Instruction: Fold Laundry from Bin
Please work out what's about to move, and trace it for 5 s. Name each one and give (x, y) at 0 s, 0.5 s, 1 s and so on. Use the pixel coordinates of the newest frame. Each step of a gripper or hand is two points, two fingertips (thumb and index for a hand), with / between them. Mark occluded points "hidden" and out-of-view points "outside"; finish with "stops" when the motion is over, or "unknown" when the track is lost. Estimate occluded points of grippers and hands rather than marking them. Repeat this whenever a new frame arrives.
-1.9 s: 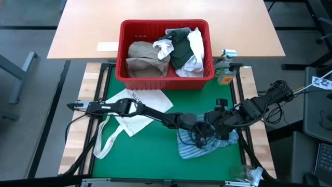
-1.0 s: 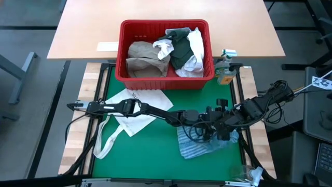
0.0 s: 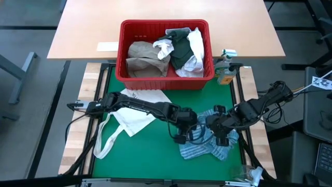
blue striped shorts: (209, 136) (209, 134) (200, 131) (193, 130) (191, 130) (190, 130) (190, 129) stops
robot's left gripper: (191, 128)/(190, 132) (184, 138)/(184, 141) (171, 129)/(171, 132) (161, 126)/(161, 129) (161, 126)/(160, 129) (160, 126)/(159, 129) (159, 126)/(159, 129) (159, 126)/(159, 129) (160, 125)/(159, 128) stops
robot's right gripper: (211, 133)/(211, 126) (207, 142)/(205, 135) (202, 143)/(201, 136) (191, 132)/(189, 126) (187, 134)/(185, 128) (188, 128)/(188, 128) (202, 117)/(202, 117) (212, 112)/(212, 112) (215, 108)/(214, 105) (205, 119)/(205, 115) (200, 130)/(200, 126)

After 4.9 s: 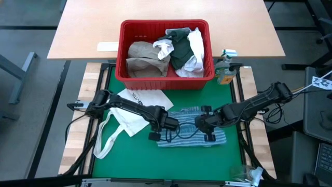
robot's left gripper: (159, 123)/(158, 127) (166, 134)/(165, 137) (160, 140)/(159, 143) (156, 139)/(155, 142) (165, 126)/(164, 129) (170, 117)/(170, 120) (163, 113)/(164, 115) (171, 117)/(170, 120) (172, 132)/(172, 136) (169, 139)/(168, 142) (172, 127)/(171, 130)
robot's right gripper: (200, 128)/(200, 124) (207, 138)/(207, 134) (211, 140)/(210, 136) (213, 143)/(213, 139) (210, 133)/(209, 128) (208, 135)/(207, 132) (211, 140)/(210, 136) (210, 133)/(209, 129) (212, 127)/(211, 123) (216, 128)/(216, 124) (204, 129)/(205, 125)

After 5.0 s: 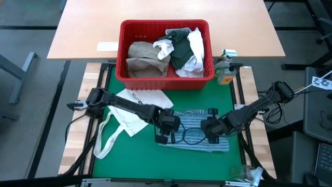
human hand: outside outside outside outside outside outside outside outside outside (128, 183)/(125, 177) (117, 183)/(114, 177)
robot's left gripper: (172, 127)/(171, 130) (170, 117)/(169, 120) (170, 111)/(170, 114) (170, 102)/(170, 105) (171, 85)/(171, 89) (172, 85)/(172, 89) (172, 85)/(172, 89) (174, 85)/(174, 88) (174, 75)/(175, 81) (158, 54)/(160, 60) (142, 56)/(144, 62)
robot's right gripper: (204, 129)/(205, 125) (187, 142)/(186, 137) (185, 144)/(184, 140) (184, 131)/(182, 127) (181, 112)/(181, 107) stops

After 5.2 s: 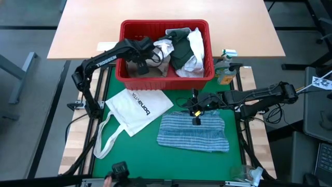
beige trousers: (147, 60) (147, 60) (148, 61) (149, 61) (147, 55) (150, 54) (153, 55) (157, 62) (161, 68) (162, 71) (166, 72)
human hand: (112, 183)/(109, 177) (109, 179)/(106, 172) (110, 173)/(106, 168) (113, 178)/(109, 174) outside outside outside outside outside outside outside
robot's left gripper: (141, 57)/(143, 63) (139, 57)/(141, 63) (139, 54)/(141, 59) (143, 57)/(143, 57) (148, 27)/(148, 27) (147, 15)/(147, 15) (151, 22)/(151, 22) (158, 40)/(158, 40) (176, 63)/(176, 63) (177, 65)/(177, 65) (177, 62)/(178, 62)
robot's right gripper: (181, 111)/(181, 106) (181, 111)/(181, 106) (181, 111)/(181, 106) (181, 111)/(181, 106) (179, 93)/(180, 88) (180, 74)/(182, 69) (184, 74)/(185, 70) (176, 60)/(178, 56) (175, 63)/(177, 58) (174, 69)/(175, 64) (175, 68)/(175, 68)

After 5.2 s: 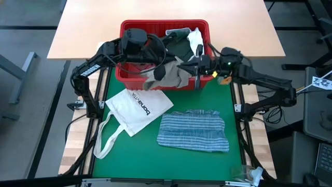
beige trousers: (168, 73) (177, 75) (183, 78) stops
robot's left gripper: (175, 55)/(176, 57) (158, 47)/(161, 53) (147, 68)/(148, 72) (146, 70)/(147, 74) (148, 70)/(148, 71) (146, 71)/(147, 72) (143, 70)/(144, 71) (141, 67)/(143, 69) (144, 69)/(145, 70) (147, 73)/(149, 74) (145, 70)/(148, 72)
robot's right gripper: (177, 66)/(177, 66) (188, 62)/(188, 62) (192, 62)/(192, 62) stops

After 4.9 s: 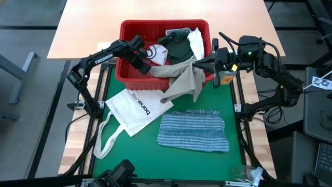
beige trousers: (183, 78) (183, 78) (183, 78) (187, 78) (192, 79) (193, 82) (191, 88) (188, 95) (185, 104) (179, 118) (178, 135)
robot's left gripper: (145, 71)/(148, 72) (146, 72)/(149, 73) (149, 73)/(151, 74) (154, 70)/(155, 72) (156, 74)/(157, 74) (157, 57)/(157, 57) (142, 50)/(141, 50) (136, 66)/(136, 66) (129, 78)/(129, 78) (130, 89)/(130, 89) (120, 109)/(119, 110)
robot's right gripper: (192, 64)/(192, 64) (192, 64)/(192, 64) (192, 64)/(192, 64) (192, 64)/(192, 64) (196, 63)/(196, 63) (216, 58)/(216, 58) (224, 65)/(224, 65) (219, 77)/(219, 77) (219, 89)/(219, 89) (202, 116)/(202, 116) (227, 141)/(227, 141)

